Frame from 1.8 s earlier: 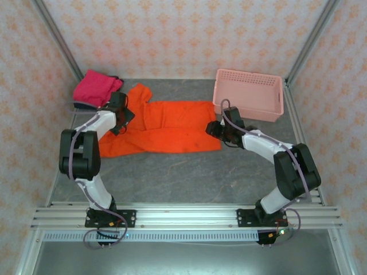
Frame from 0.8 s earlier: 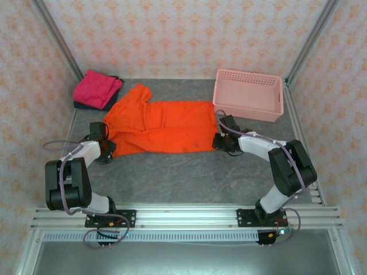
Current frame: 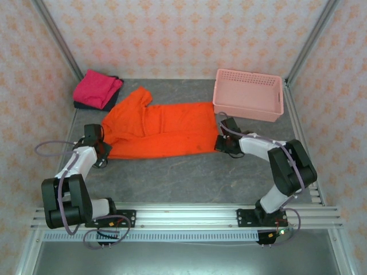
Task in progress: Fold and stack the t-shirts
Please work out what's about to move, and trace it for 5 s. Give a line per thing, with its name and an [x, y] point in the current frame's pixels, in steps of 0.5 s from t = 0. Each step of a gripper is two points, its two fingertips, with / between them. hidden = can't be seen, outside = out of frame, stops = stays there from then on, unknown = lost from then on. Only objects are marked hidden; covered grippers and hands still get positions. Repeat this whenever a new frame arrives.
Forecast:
orange t-shirt: [157, 128] [159, 135] [161, 140] [160, 140] [160, 143] [159, 149] stops
robot's left gripper: [102, 156]/[102, 155] [105, 168]/[105, 168] [91, 178]/[104, 160] [110, 144]/[127, 133] [113, 153]/[130, 143] [109, 158]/[127, 148] [112, 114]/[128, 105] [129, 99]/[138, 94] [132, 103]/[139, 100] [131, 104]/[136, 101] [134, 102]/[134, 102]
robot's right gripper: [221, 147]/[222, 147] [227, 155]/[228, 156] [220, 146]/[232, 148] [202, 129]/[213, 130] [202, 136]/[212, 137] [206, 144]/[217, 146] [200, 122]/[211, 123] [202, 128]/[213, 130] [204, 131]/[215, 133] stops

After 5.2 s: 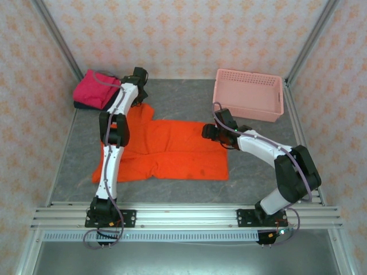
orange t-shirt: [159, 149] [159, 148] [159, 148] [159, 148] [159, 148] [159, 149] [159, 151] [158, 153] [158, 157] [158, 161] [158, 162]
robot's left gripper: [135, 102]/[135, 102] [132, 99]/[132, 99] [131, 97]/[131, 97] [132, 98]/[132, 98] [131, 99]/[131, 99] [124, 101]/[124, 101] [112, 114]/[112, 114] [102, 117]/[103, 117] [99, 134]/[99, 134] [95, 151]/[95, 151] [94, 161]/[94, 161]
robot's right gripper: [206, 132]/[216, 134] [219, 123]/[228, 127] [221, 121]/[226, 123] [222, 124]/[228, 126] [224, 125]/[224, 125] [229, 125]/[229, 125] [228, 129]/[229, 129] [222, 128]/[222, 128] [227, 134]/[227, 134] [228, 138]/[228, 138] [229, 146]/[230, 146]

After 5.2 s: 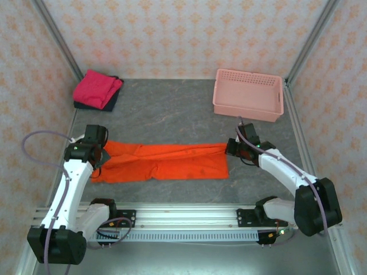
orange t-shirt: [158, 162] [159, 162] [159, 162] [159, 162] [159, 163] [159, 164] [159, 164] [160, 163] [160, 162] [164, 158] [169, 152]
robot's left gripper: [93, 162]/[93, 162] [98, 168]/[98, 168] [102, 167]/[102, 167] [102, 169]/[102, 169] [101, 169]/[101, 169] [100, 167]/[101, 167] [91, 170]/[106, 159] [103, 144]/[115, 137] [109, 156]/[116, 152] [126, 131]/[132, 127] [139, 112]/[146, 107]
robot's right gripper: [230, 147]/[230, 148] [229, 155]/[230, 155] [226, 158]/[227, 158] [227, 160]/[227, 160] [229, 161]/[229, 161] [229, 168]/[230, 168] [226, 166]/[234, 170] [215, 151]/[226, 153] [193, 154]/[200, 155] [202, 153]/[209, 155] [202, 157]/[209, 158]

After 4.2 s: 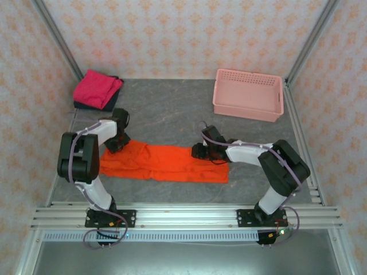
orange t-shirt: [161, 162] [166, 156] [172, 149] [174, 146] [175, 144] [177, 143] [183, 143] [186, 143] [186, 143] [183, 141] [176, 137]
robot's left gripper: [114, 150]/[120, 146] [132, 121]/[139, 117] [139, 111]/[153, 104] [106, 115]/[122, 102] [119, 124]/[124, 119] [130, 110]/[133, 107] [153, 102]/[165, 95] [140, 101]/[156, 91] [166, 115]/[176, 112] [172, 113]/[180, 111] [169, 108]/[178, 105]
robot's right gripper: [194, 153]/[201, 154] [204, 156]/[211, 157] [199, 148]/[208, 149] [176, 126]/[185, 125] [164, 125]/[173, 125] [173, 129]/[182, 129] [191, 134]/[201, 134] [206, 154]/[216, 154] [208, 170]/[215, 169] [200, 174]/[206, 173] [172, 173]/[177, 171]

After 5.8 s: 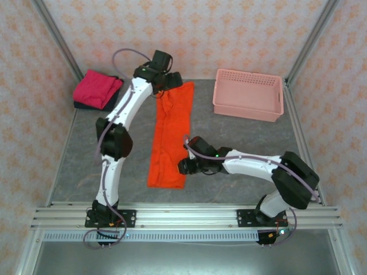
orange t-shirt: [171, 135] [171, 135] [171, 135] [171, 135] [171, 135] [171, 135] [171, 135] [173, 133] [174, 131] [174, 129] [174, 127]
robot's left gripper: [161, 88]/[177, 83] [134, 133]/[154, 127] [135, 180]/[152, 175] [142, 183]/[153, 179] [146, 184]/[153, 181] [148, 184]/[151, 183] [151, 184]/[151, 184] [150, 181]/[150, 181] [149, 185]/[149, 185] [155, 162]/[155, 162] [155, 146]/[155, 146]
robot's right gripper: [181, 169]/[188, 167] [189, 168]/[197, 172] [180, 178]/[186, 182] [179, 180]/[179, 181] [180, 180]/[180, 180] [180, 179]/[183, 182] [181, 183]/[184, 185] [184, 179]/[184, 179] [189, 181]/[190, 181] [194, 166]/[194, 166] [186, 145]/[186, 145]

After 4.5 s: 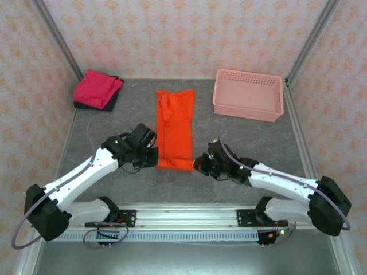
robot's left gripper: [155, 162]/[155, 162] [155, 146]/[155, 146] [155, 132]/[155, 132] [157, 126]/[157, 126] [159, 125]/[159, 125] [156, 126]/[161, 125] [143, 122]/[162, 116] [135, 139]/[154, 133] [136, 138]/[155, 132] [144, 148]/[157, 144] [151, 156]/[160, 153]
robot's right gripper: [194, 165]/[194, 165] [186, 145]/[186, 145] [184, 133]/[184, 133] [184, 127]/[184, 127] [186, 127]/[186, 127] [184, 126]/[188, 127] [184, 120]/[191, 123] [168, 131]/[173, 132] [173, 113]/[179, 115] [186, 125]/[192, 127] [187, 155]/[193, 158]

